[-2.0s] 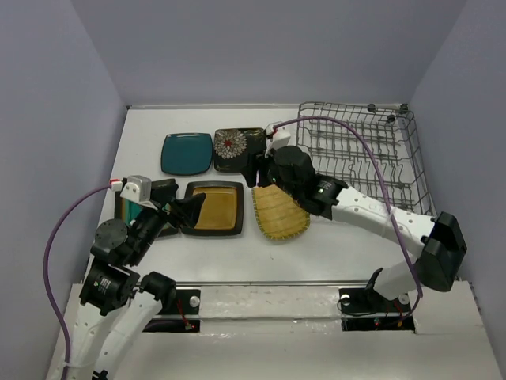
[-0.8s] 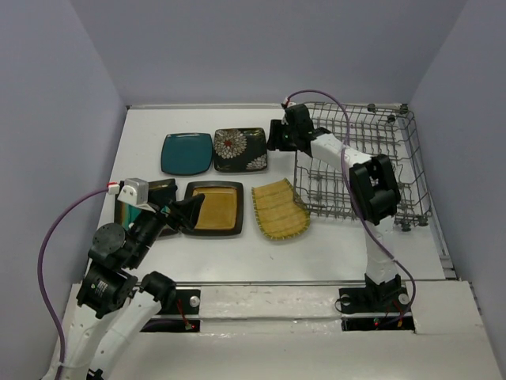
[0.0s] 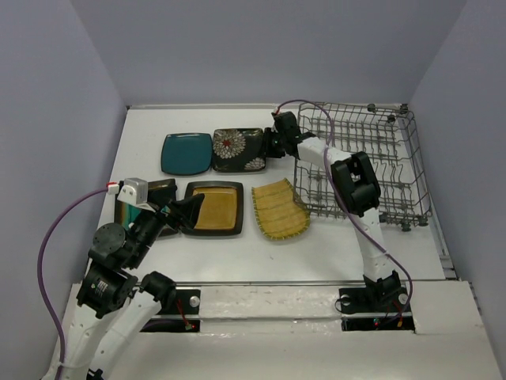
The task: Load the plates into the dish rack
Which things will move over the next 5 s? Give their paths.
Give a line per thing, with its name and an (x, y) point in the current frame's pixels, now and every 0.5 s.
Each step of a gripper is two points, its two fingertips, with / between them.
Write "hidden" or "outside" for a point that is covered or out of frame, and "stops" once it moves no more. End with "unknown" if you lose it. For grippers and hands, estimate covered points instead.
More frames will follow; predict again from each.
black floral square plate: (239, 150) (239, 150) (260, 146) (336, 110) (388, 127) (405, 143) (409, 145) (402, 150) (397, 152) stops
robot's left gripper: (177, 185)/(203, 193) (177, 185)/(203, 193) (177, 185)/(203, 193) (176, 188)/(201, 198) (173, 195)/(195, 209) (169, 198)/(191, 211) (170, 199)/(192, 212) (172, 198)/(194, 211) stops
robot's right gripper: (258, 156)/(262, 156) (263, 150)/(263, 150) (281, 143)/(281, 143) (363, 114)/(363, 115) (418, 127)/(419, 127) (435, 130)/(435, 130) (437, 125)/(438, 125) (428, 130)/(428, 130) (417, 137)/(418, 136) (412, 144)/(419, 144) (408, 137)/(430, 140)

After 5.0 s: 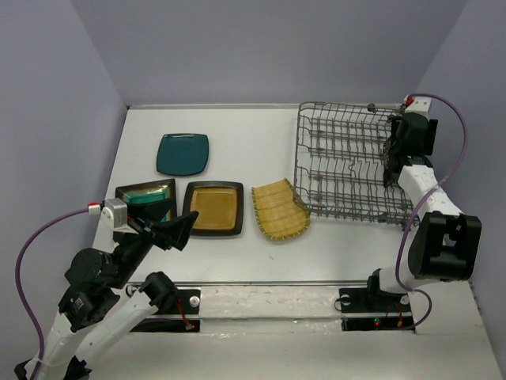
amber square plate with dark rim: (213, 208) (213, 208) (213, 208) (213, 208) (213, 208) (213, 208) (213, 208) (212, 208) (216, 208) (218, 211) (227, 207)
robot's left gripper: (175, 198)/(197, 210) (182, 194)/(206, 203) (175, 185)/(201, 190) (162, 183)/(190, 181) (171, 182)/(198, 181) (177, 183)/(204, 185) stops
robot's right gripper: (408, 137)/(430, 140) (404, 119)/(429, 132) (334, 116)/(346, 119) (227, 160)/(233, 160) (221, 205)/(235, 204) (236, 211)/(249, 213) (233, 216)/(244, 218) (235, 215)/(238, 216) (239, 215)/(243, 216) (239, 207)/(239, 207) (244, 196)/(244, 196)

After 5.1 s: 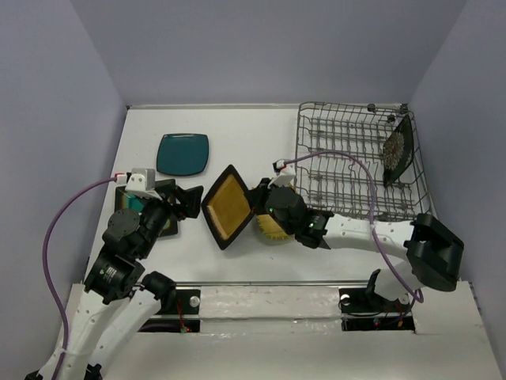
amber square plate with dark rim: (229, 207) (287, 150) (353, 127) (385, 142) (382, 140) (383, 143) (380, 152) (379, 152) (379, 148) stops
robot's left gripper: (175, 183)/(202, 186) (175, 184)/(202, 187) (178, 187)/(205, 192) (180, 189)/(205, 196) (179, 190)/(205, 196) (179, 190)/(205, 196) (179, 189)/(205, 195) (179, 189)/(205, 195) (178, 189)/(204, 195) (176, 187)/(203, 190) (162, 184)/(190, 182)
robot's right gripper: (246, 190)/(247, 190) (304, 140)/(304, 140) (391, 116)/(391, 116) (410, 121)/(410, 121) (399, 116)/(399, 116) (399, 114)/(399, 114) (395, 124)/(395, 124) (394, 135)/(394, 135) (387, 143)/(406, 150) (381, 128)/(403, 142) (285, 156)/(286, 156)

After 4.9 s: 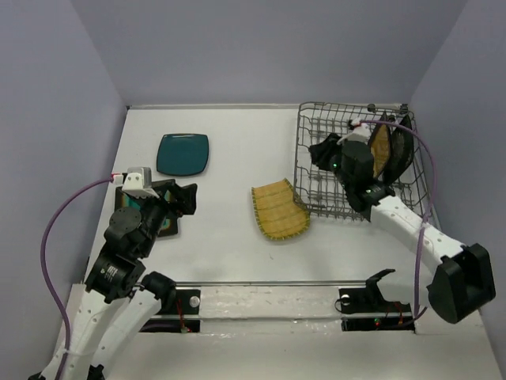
green square plate with brown rim: (146, 209) (146, 209) (146, 209) (143, 211) (164, 222) (177, 229) (191, 216) (223, 184) (270, 144) (357, 113) (366, 142)
robot's left gripper: (167, 184)/(195, 183) (153, 184)/(181, 180) (153, 184)/(181, 180) (153, 184)/(181, 180) (153, 184)/(181, 180) (153, 185)/(181, 180) (152, 185)/(180, 181) (152, 185)/(180, 181) (153, 186)/(181, 185) (167, 188)/(194, 192) (173, 189)/(199, 196)
robot's right gripper: (309, 146)/(314, 148) (198, 192)/(212, 190) (172, 205)/(184, 205) (161, 212)/(167, 213) (183, 222)/(183, 222) (199, 222)/(206, 223) (200, 225)/(200, 225) (206, 218)/(207, 218) (288, 141)/(288, 141) (377, 104)/(377, 104) (381, 122)/(382, 122)

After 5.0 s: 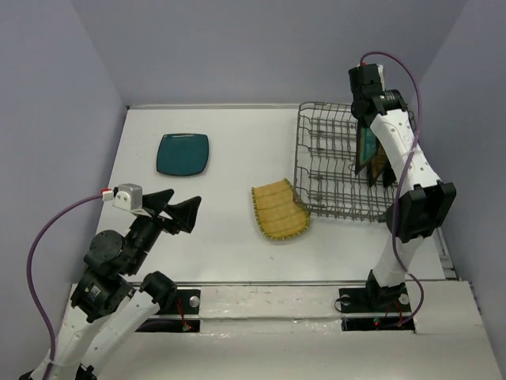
robot's left gripper: (173, 189)/(199, 196) (173, 189)/(199, 196) (175, 189)/(201, 195) (176, 187)/(203, 191) (172, 185)/(200, 184) (193, 175)/(214, 165) (172, 177)/(183, 161) (156, 180)/(164, 165) (162, 166)/(164, 161) (165, 168)/(165, 166) (169, 179)/(169, 179)
robot's right gripper: (381, 122)/(382, 122) (380, 129)/(381, 129) (377, 129)/(378, 129) (372, 122)/(388, 120) (360, 106)/(387, 109) (284, 152)/(299, 150) (287, 173)/(300, 169) (283, 180)/(296, 176) (282, 180)/(293, 176) (271, 184)/(283, 180) (234, 180)/(249, 178)

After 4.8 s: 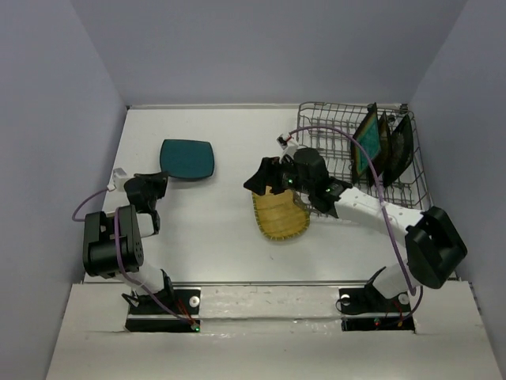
dark teal square plate: (187, 160) (195, 155) (206, 157) (220, 170) (235, 180) (285, 161) (345, 141) (346, 143) (343, 146) stops
robot's left gripper: (165, 170)/(165, 170) (173, 179)/(173, 179) (178, 173)/(178, 173) (192, 179)/(192, 179) (194, 174)/(196, 172) (199, 171)/(209, 171) (209, 171)/(227, 176) (211, 183)/(233, 190) (210, 185)/(232, 190) stops
robot's right gripper: (244, 184)/(258, 181) (228, 174)/(244, 174) (229, 170)/(245, 168) (245, 180)/(251, 177) (250, 177)/(250, 177) (311, 131)/(313, 131) (357, 143)/(359, 143) (357, 133)/(359, 133) (352, 139)/(354, 139) stops

